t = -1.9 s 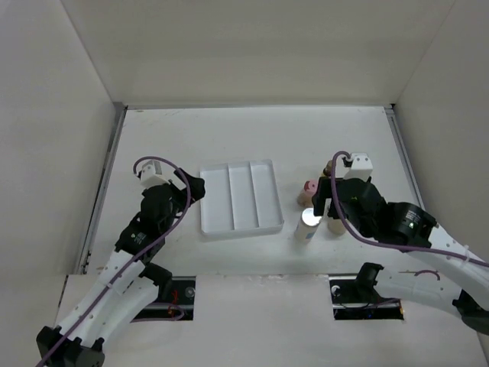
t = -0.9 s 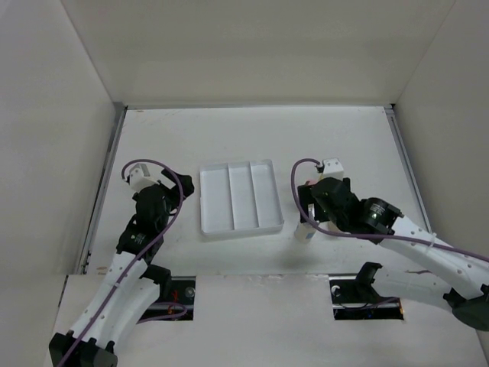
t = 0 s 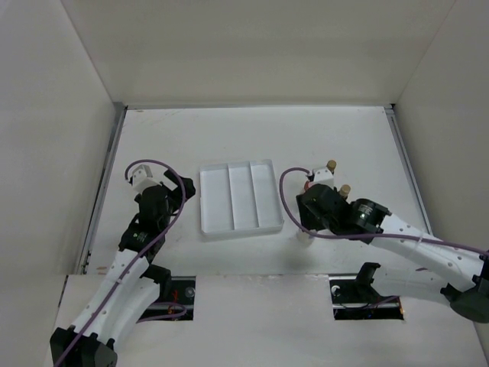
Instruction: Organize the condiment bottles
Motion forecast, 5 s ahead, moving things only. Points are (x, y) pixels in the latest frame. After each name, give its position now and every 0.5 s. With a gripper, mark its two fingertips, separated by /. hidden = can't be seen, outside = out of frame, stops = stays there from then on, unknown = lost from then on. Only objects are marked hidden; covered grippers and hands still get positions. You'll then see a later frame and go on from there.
white shaker with silver lid: (308, 225) hidden (216, 164) (212, 169) stops
spice jar with pink lid: (308, 193) (308, 193) (308, 193) (308, 193) (308, 193) (308, 193) (308, 193) (266, 176) (219, 198) (219, 203) (219, 205)
robot's left gripper: (169, 194)/(190, 179) (160, 196)/(178, 178) (159, 203)/(176, 184) (159, 206)/(176, 187) (160, 205)/(178, 186) (173, 192)/(193, 179) (173, 193)/(192, 180) (168, 194)/(187, 178) (166, 198)/(183, 181) stops
robot's right gripper: (302, 218)/(320, 213) (245, 166)/(263, 158) (209, 164)/(224, 155) (204, 166)/(221, 156) (239, 157)/(248, 153) (299, 183)/(322, 181) (304, 184)/(317, 184) (263, 169)/(277, 166) (212, 196)/(224, 189) (212, 200)/(231, 190) (319, 149)/(332, 152)

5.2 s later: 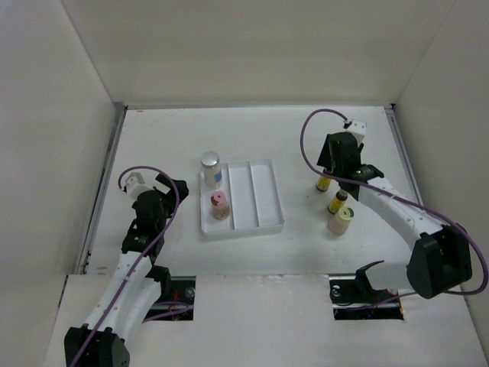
small yellow-label bottle: (326, 176) (324, 175) (299, 167) (244, 170) (242, 174) stops
small yellow-label bottle: (338, 200) (338, 200) (338, 200) (338, 200) (338, 200) (338, 200) (335, 196) (299, 191) (249, 194) (244, 202) (243, 203)
robot's right gripper: (325, 155)/(341, 159) (327, 163)/(335, 165) (294, 150)/(303, 150) (238, 161)/(246, 159) (232, 166)/(250, 161) (334, 165)/(354, 172) (341, 187)/(348, 190) (290, 165)/(299, 165) (238, 188)/(247, 185) (234, 193)/(254, 187) (334, 193)/(357, 203)

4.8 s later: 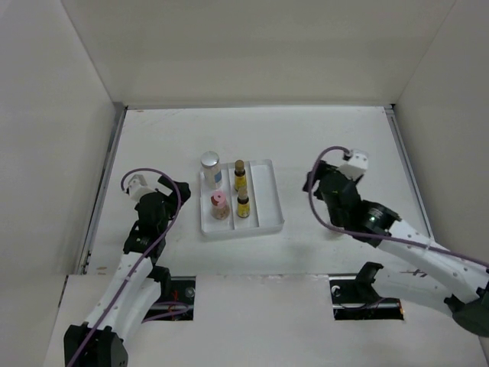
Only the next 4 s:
cream jar with pale yellow lid: (341, 220) (341, 220) (339, 210) (288, 178) (262, 176) stops
robot's right gripper: (308, 174)/(330, 180) (339, 211)/(359, 221) (339, 199)/(353, 205) (266, 167)/(280, 166) (252, 168)/(265, 165) (260, 165)/(274, 164) (258, 166)/(281, 164) (310, 169)/(315, 170) unknown

